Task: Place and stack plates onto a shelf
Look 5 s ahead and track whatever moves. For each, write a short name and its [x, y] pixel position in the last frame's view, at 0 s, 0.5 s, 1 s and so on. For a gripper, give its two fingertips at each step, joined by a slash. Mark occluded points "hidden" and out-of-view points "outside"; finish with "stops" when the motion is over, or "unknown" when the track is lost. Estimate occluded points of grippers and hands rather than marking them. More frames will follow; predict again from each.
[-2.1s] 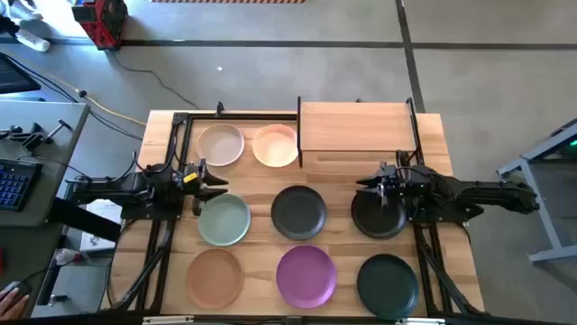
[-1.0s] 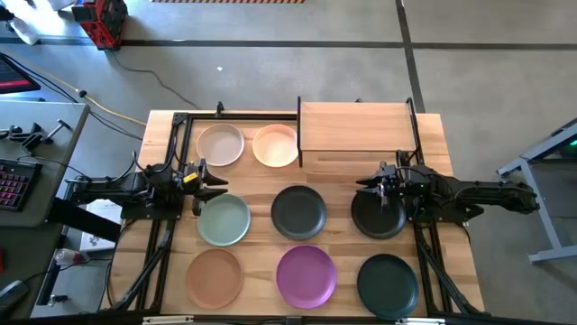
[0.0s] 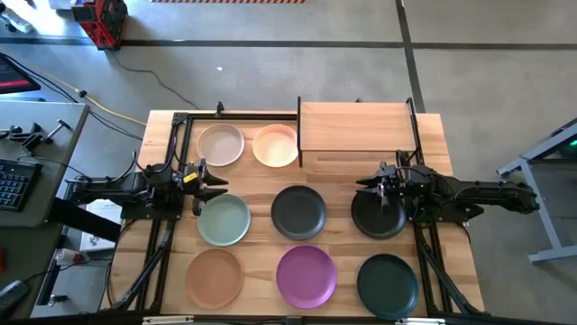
robot's left gripper: [229, 185]/[228, 191] [229, 185]/[228, 191] [228, 183]/[228, 189] [228, 176]/[228, 180] [227, 172]/[228, 175] [220, 157]/[220, 159] [207, 141]/[205, 144] [212, 131]/[213, 134] [225, 140]/[228, 142] [228, 144]/[230, 146] [227, 144]/[230, 146]
robot's right gripper: [356, 190]/[356, 183] [356, 190]/[356, 182] [356, 190]/[356, 183] [356, 190]/[356, 182] [356, 185]/[356, 179] [374, 160]/[372, 153] [391, 145]/[389, 137] [368, 155]/[369, 151] [349, 185]/[353, 183] [343, 204]/[349, 202] [346, 216]/[354, 214]

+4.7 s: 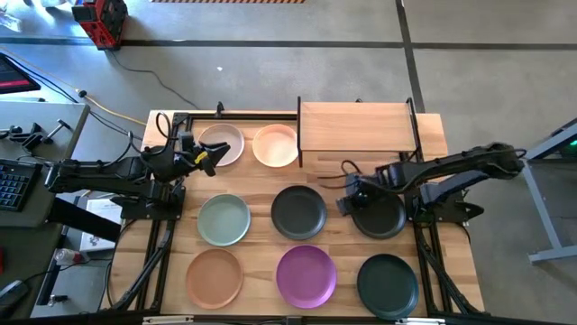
black plate: [378, 212] [378, 212] [379, 212] [380, 212] [374, 208] [364, 199] [355, 183] [360, 147] [369, 139] [378, 131] [384, 126]
robot's right gripper: [344, 211]/[350, 208] [348, 220]/[355, 217] [349, 219]/[357, 215] [352, 219]/[356, 217] [352, 221]/[352, 221] [343, 212]/[343, 212] [339, 205]/[339, 205] [351, 160]/[351, 160] [364, 150]/[364, 150] stops

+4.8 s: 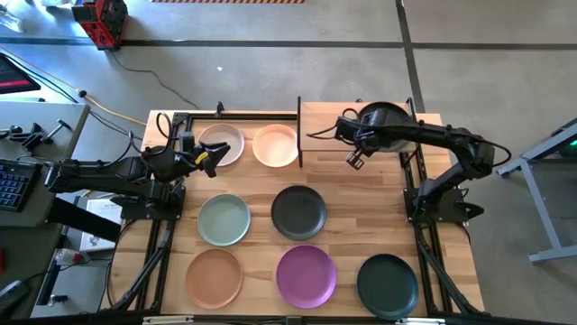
robot's right gripper: [366, 146]/[366, 146] [367, 147]/[367, 147] [367, 147]/[367, 147] [367, 149]/[367, 149] [364, 145]/[365, 145] [366, 143]/[366, 143] [369, 143]/[369, 143] [368, 143]/[368, 143] [366, 143]/[368, 141] [361, 137]/[367, 133] [341, 159]/[346, 155]

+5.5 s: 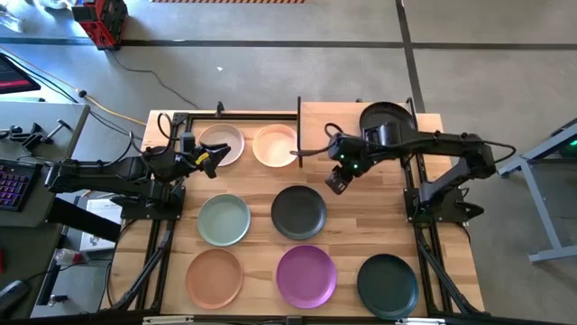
robot's left gripper: [228, 145]/[231, 148] [227, 144]/[230, 147] [228, 145]/[231, 147] [233, 145]/[235, 146] [250, 145]/[253, 147] [260, 168]/[264, 171] [264, 183]/[269, 186] [271, 189]/[275, 192] [274, 194]/[278, 197] stops
robot's right gripper: [335, 177]/[340, 172] [340, 197]/[345, 192] [337, 204]/[343, 200] [337, 205]/[342, 201] [337, 199]/[342, 195] stops

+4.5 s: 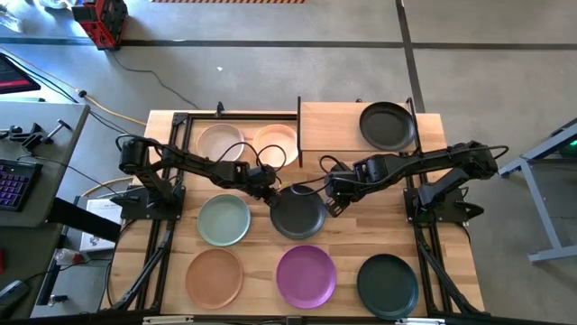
dark gray plate: [298, 212] [296, 212] [295, 211] [294, 211] [293, 204] [296, 201] [298, 198] [300, 195] [302, 196] [306, 201] [316, 203]
robot's left gripper: [273, 196]/[278, 199] [274, 196]/[277, 199] [275, 198]/[275, 198] [277, 194]/[277, 194] [273, 185]/[273, 185] [273, 180]/[274, 180] [279, 179]/[279, 179] [279, 179]/[280, 179] [280, 179]/[280, 179] [285, 179]/[287, 182] [290, 175]/[293, 177]
robot's right gripper: [337, 199]/[342, 195] [337, 199]/[342, 195] [337, 199]/[342, 195] [335, 199]/[340, 195] [330, 194]/[336, 190] [324, 187]/[330, 184] [323, 186]/[328, 183] [326, 185]/[326, 185] [327, 185]/[327, 185] [328, 185]/[328, 185] [338, 188]/[338, 188]

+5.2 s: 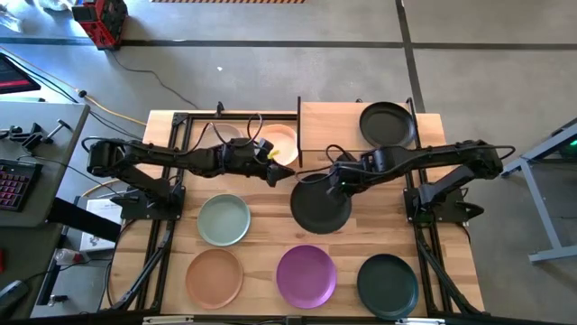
dark gray plate: [321, 203] [343, 174] [365, 146] [380, 129] [393, 116] [391, 115] [389, 116] [386, 119] [384, 121] stops
robot's left gripper: [294, 171]/[295, 173] [298, 167]/[299, 169] [298, 167]/[299, 170] [298, 168]/[299, 170] [288, 159]/[288, 162] [276, 145]/[276, 149] [272, 148]/[273, 152] stops
robot's right gripper: [343, 186]/[343, 186] [368, 160]/[368, 160] [391, 136]/[391, 136] [419, 119]/[419, 119] [422, 126]/[422, 126] [408, 132]/[408, 132] [409, 133]/[409, 133] [407, 135]/[407, 135] stops

